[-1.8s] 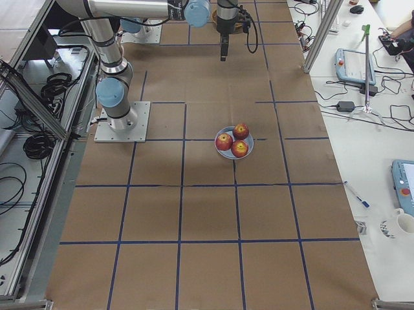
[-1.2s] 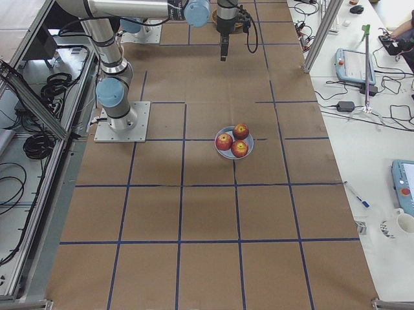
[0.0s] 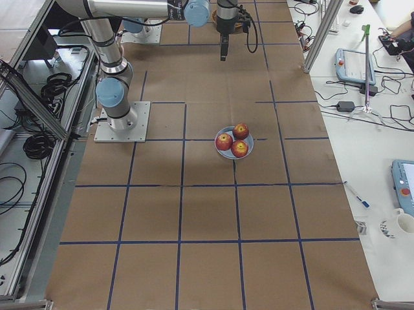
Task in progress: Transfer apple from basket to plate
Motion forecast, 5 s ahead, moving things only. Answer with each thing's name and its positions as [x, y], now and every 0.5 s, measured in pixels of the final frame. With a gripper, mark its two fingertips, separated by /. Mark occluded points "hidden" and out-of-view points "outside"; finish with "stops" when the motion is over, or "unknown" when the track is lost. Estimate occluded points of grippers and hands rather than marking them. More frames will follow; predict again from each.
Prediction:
robot's left gripper: outside outside [234, 4]/[231, 11] [235, 12]/[233, 19] [233, 16]/[230, 23] [231, 18]/[229, 24] [231, 17]/[230, 21] [234, 13]/[233, 18] [230, 31]/[230, 37] [227, 50]/[227, 56] [230, 58]/[230, 64]

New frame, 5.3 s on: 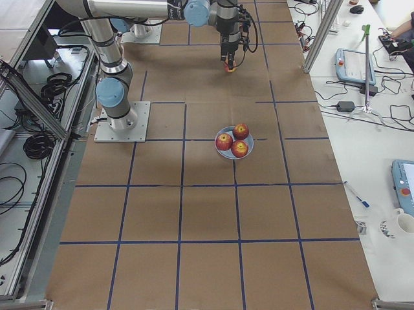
robot's left gripper: [232, 62]/[231, 68] [231, 63]/[230, 70] [231, 60]/[229, 70] [231, 45]/[229, 55] [227, 9]/[225, 19] outside outside outside outside outside outside
robot's right gripper: [223, 47]/[223, 60] [223, 47]/[223, 60] [223, 47]/[223, 60] [223, 47]/[223, 60] [223, 47]/[223, 60] [224, 46]/[224, 59] [228, 41]/[227, 54] [231, 41]/[231, 53] [234, 50]/[233, 61] [232, 60]/[231, 71] [231, 64]/[230, 75]

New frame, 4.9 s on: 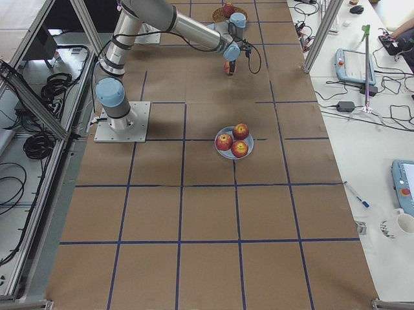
red-yellow apple: [230, 67] [231, 66] [233, 70] [236, 77] [236, 103] [237, 127] [237, 128] [236, 130] stops
robot's right gripper: [231, 64]/[230, 74] [231, 66]/[231, 74] [235, 60]/[235, 66] [238, 73]/[238, 81] [236, 107]/[238, 116] [236, 126]/[238, 136] [234, 130]/[236, 140] [234, 127]/[237, 141] [241, 113]/[245, 128] [232, 79]/[235, 93] [219, 53]/[222, 66]

